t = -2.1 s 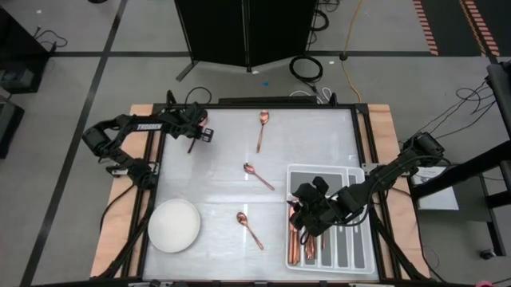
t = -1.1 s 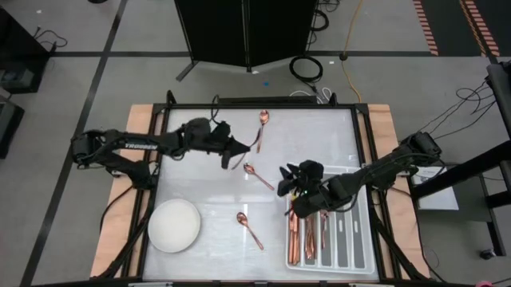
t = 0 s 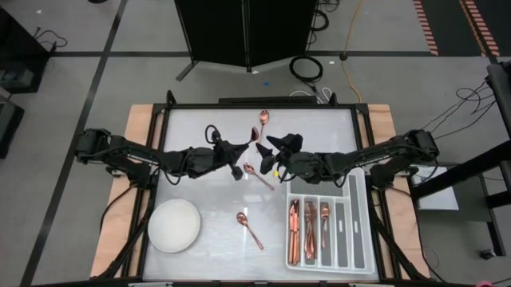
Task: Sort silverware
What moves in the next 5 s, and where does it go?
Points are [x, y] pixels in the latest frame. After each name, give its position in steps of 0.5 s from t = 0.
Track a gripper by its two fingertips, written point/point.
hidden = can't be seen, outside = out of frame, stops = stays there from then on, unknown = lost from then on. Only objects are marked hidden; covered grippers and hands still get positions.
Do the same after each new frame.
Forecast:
copper spoon: [246, 145] [247, 145] [249, 145] [258, 150] [298, 177] [322, 215] [328, 238] stops
robot's left gripper: [248, 145]/[248, 145] [248, 145]/[248, 145] [248, 145]/[248, 145] [239, 144]/[241, 149] [224, 147]/[225, 152] [227, 156]/[227, 162] [227, 157]/[227, 163] [227, 157]/[227, 163] [228, 159]/[227, 164] [232, 172]/[231, 177] [259, 174]/[257, 179]
robot's right gripper: [257, 143]/[267, 137] [251, 138]/[260, 132] [256, 131]/[257, 130] [267, 124]/[267, 124] [297, 155]/[297, 155] [322, 199]/[322, 199] [328, 215]/[328, 215] [327, 216]/[328, 216] [326, 217]/[332, 215] [308, 189]/[313, 187] [288, 191]/[291, 186]

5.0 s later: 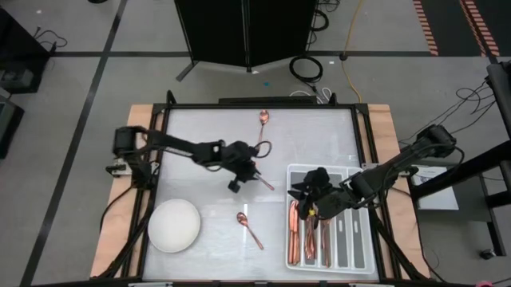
copper spoon: [258, 176] [259, 175] [259, 175] [259, 181] [260, 187] [260, 193] [258, 199] [258, 202] [263, 192] [290, 185] [313, 206]
robot's left gripper: [259, 174]/[257, 179] [260, 174]/[257, 178] [257, 177]/[256, 177] [258, 183]/[258, 183] [260, 193]/[259, 194] [262, 191]/[261, 191] [262, 192]/[262, 192] [260, 194]/[260, 195] [263, 189]/[260, 192] [244, 176]/[240, 184] [242, 182]/[238, 191]
robot's right gripper: [288, 191]/[291, 186] [288, 196]/[291, 191] [286, 196]/[290, 191] [284, 190]/[288, 186] [274, 191]/[280, 187] [267, 195]/[272, 190] [263, 205]/[267, 201] [265, 203]/[265, 202] [266, 197]/[266, 197] [291, 190]/[291, 190] [322, 217]/[322, 217]

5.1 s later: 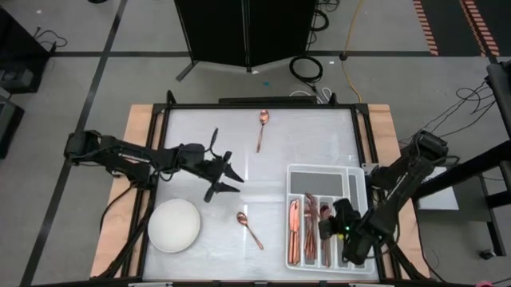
copper spoon: [317, 211] [332, 220] [327, 226] [326, 227] [326, 229] [326, 229] [326, 229] [326, 229] [326, 229] hidden [326, 229]
copper spoon: [249, 230] [249, 230] [249, 230] [249, 230] [249, 230] [249, 230] [249, 230] [250, 230] [252, 230] [257, 230] [265, 228]
robot's left gripper: [244, 182]/[240, 191] [246, 187]/[243, 196] [243, 198]/[240, 207] [241, 205]/[237, 214] [241, 205]/[237, 215] [247, 218]/[243, 228] [255, 228]/[249, 235] [251, 227]/[247, 231] [251, 229]/[251, 229] [258, 222]/[258, 222] [265, 224]/[265, 224]
robot's right gripper: [322, 222]/[322, 222] [344, 233]/[344, 233] [334, 234]/[334, 234] [330, 240]/[331, 240] [326, 243]/[331, 241] [308, 229]/[313, 225] [303, 228]/[309, 223] [303, 225]/[309, 220] [303, 221]/[308, 216] [296, 221]/[302, 217] [277, 234]/[281, 228]

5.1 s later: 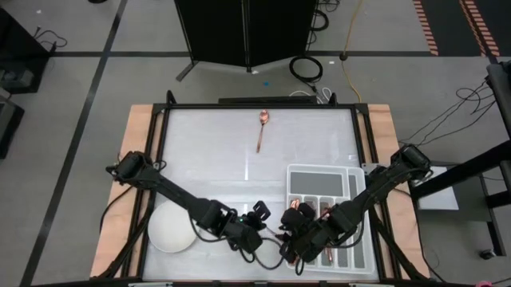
copper spoon: [267, 228] [267, 225] [268, 223] [287, 209] [316, 215] [326, 226] stops
robot's left gripper: [265, 225]/[265, 225] [268, 222]/[268, 222] [268, 222]/[268, 222] [269, 207]/[266, 212] [250, 193]/[249, 201] [249, 191]/[248, 199] [250, 190]/[249, 199] [251, 190]/[249, 198] [257, 172]/[257, 180] [258, 126]/[263, 128] [258, 126]/[264, 129]
robot's right gripper: [276, 235]/[279, 229] [274, 237]/[277, 230] [274, 231]/[275, 229] [282, 216]/[282, 216] [317, 223]/[317, 223] [326, 230]/[326, 230] [322, 236]/[322, 236] [325, 237]/[329, 236] [317, 220]/[321, 217] [322, 196]/[326, 193] [325, 195]/[329, 192]

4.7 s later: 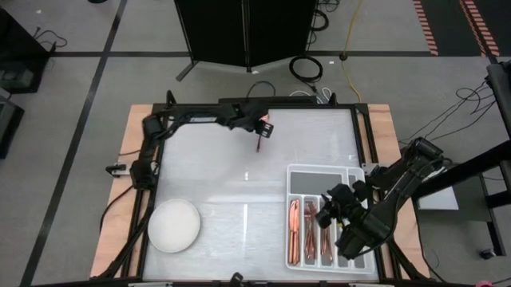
robot's left gripper: [257, 125]/[262, 128] [256, 128]/[261, 130] [253, 138]/[257, 141] [251, 142]/[256, 146] [253, 144]/[257, 148] [257, 145]/[261, 149] [244, 153]/[247, 158] [263, 137]/[268, 140] [262, 129]/[267, 130] [253, 129]/[258, 132] [214, 116]/[219, 120]
robot's right gripper: [322, 194]/[327, 190] [326, 197]/[330, 193] [328, 201]/[332, 198] [326, 206]/[330, 203] [326, 207]/[330, 203] [326, 207]/[329, 204] [324, 209]/[328, 205] [324, 209]/[328, 205] [323, 210]/[327, 206] [316, 203]/[319, 199] [276, 163]/[279, 160]

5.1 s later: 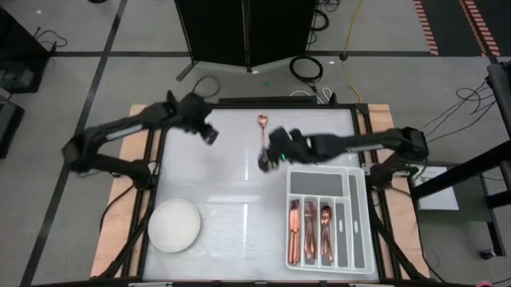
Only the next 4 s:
copper spoon: [263, 134] [263, 134] [263, 134] [264, 135] [269, 136] [286, 154] [303, 183] hidden hidden
robot's left gripper: [209, 126]/[214, 130] [222, 152]/[222, 156] [222, 155]/[222, 160] [222, 156]/[221, 162] [223, 151]/[223, 156] [232, 145]/[232, 151] [239, 140]/[238, 147] [239, 145]/[238, 152] [239, 147]/[238, 154]
robot's right gripper: [266, 151]/[269, 148] [257, 128]/[260, 127] [261, 130]/[264, 130] [262, 135]/[264, 135] [260, 127]/[260, 127] [285, 145]/[285, 145] [306, 201]/[306, 201] [325, 232]/[325, 232] [332, 225]/[332, 225]

